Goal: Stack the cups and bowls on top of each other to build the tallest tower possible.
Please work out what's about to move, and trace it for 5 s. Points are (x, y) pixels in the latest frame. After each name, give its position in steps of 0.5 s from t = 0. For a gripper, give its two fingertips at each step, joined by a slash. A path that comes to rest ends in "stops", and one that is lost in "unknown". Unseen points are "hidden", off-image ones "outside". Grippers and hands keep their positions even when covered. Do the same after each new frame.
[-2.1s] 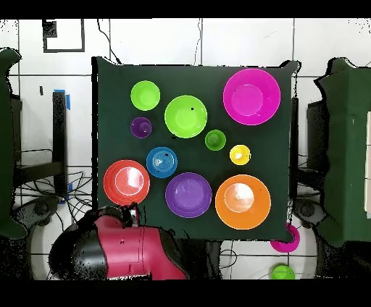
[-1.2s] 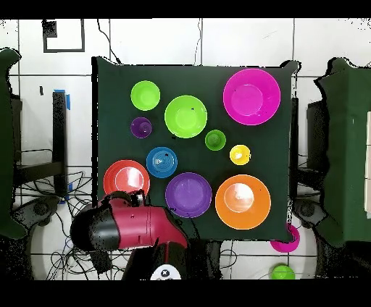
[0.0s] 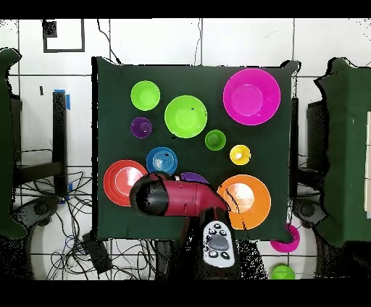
gripper: (160, 176)/(172, 176) (179, 173)/(191, 173) (186, 163)/(198, 164) (168, 159)/(179, 158) (156, 153)/(168, 152) (199, 146)/(211, 147) (195, 145)/(207, 145) (187, 142)/(199, 142) (189, 144)/(201, 144) (196, 136)/(208, 136) (197, 133)/(209, 132)

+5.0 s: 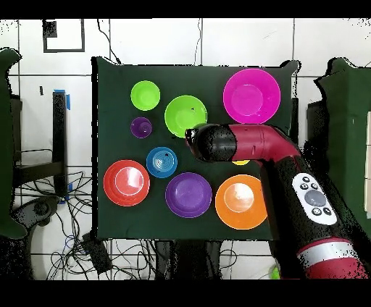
small green cup: hidden hidden hidden hidden hidden (211, 141) (208, 141) (197, 144) (186, 142) (190, 132) (190, 124)
gripper: (197, 133)/(209, 132) (193, 140)/(205, 138) (197, 139)/(208, 137) (203, 134)/(214, 133) (200, 140)/(210, 139) (206, 141)/(206, 141) (209, 142)/(209, 142) (195, 146)/(195, 146) (176, 146)/(176, 146) (182, 135)/(182, 135) (181, 125)/(181, 125)

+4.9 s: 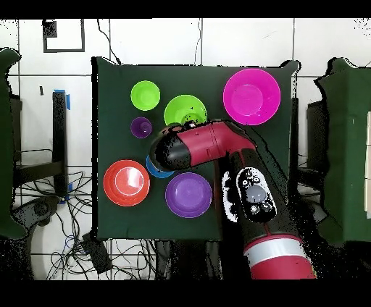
small green cup: (192, 123) (183, 126) (183, 126) (184, 124) (185, 123) stops
gripper: (183, 126)/(183, 126) (169, 126)/(169, 126) (169, 129)/(169, 129) (173, 128)/(173, 128) (178, 129)/(178, 129) (178, 129)/(178, 129) (178, 129)/(178, 129) (178, 127)/(178, 127) (179, 124)/(179, 124) (178, 124)/(178, 124) (176, 125)/(179, 124)

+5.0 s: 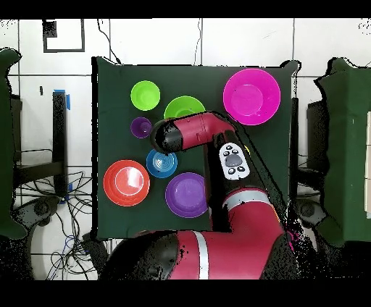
blue cup: (162, 162) (162, 162) (162, 162) (162, 162) (162, 162) (162, 162) hidden (162, 163) (163, 168) (168, 173) (169, 173)
purple bowl: (188, 195) (188, 195) (188, 195) (188, 195) (188, 195) (188, 195) (189, 195) (189, 195) (190, 197) (193, 199) (196, 199)
gripper: (177, 124)/(177, 124) (172, 125)/(182, 122) (171, 125)/(182, 122) (171, 120)/(182, 118) (173, 123)/(184, 121) (163, 131)/(175, 128) (165, 154)/(176, 152) (176, 167)/(187, 163) (169, 173)/(179, 170) (172, 176)/(181, 173) (176, 170)/(179, 169)

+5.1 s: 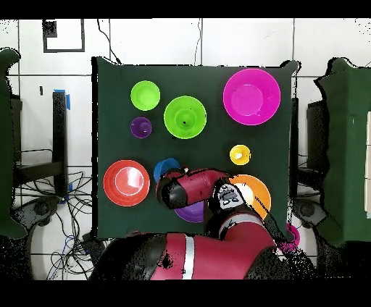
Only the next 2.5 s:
gripper: (177, 170)/(179, 169) (178, 169)/(179, 169) (185, 166)/(185, 166) (186, 163)/(186, 163) (177, 163)/(188, 160) (181, 161)/(191, 159)

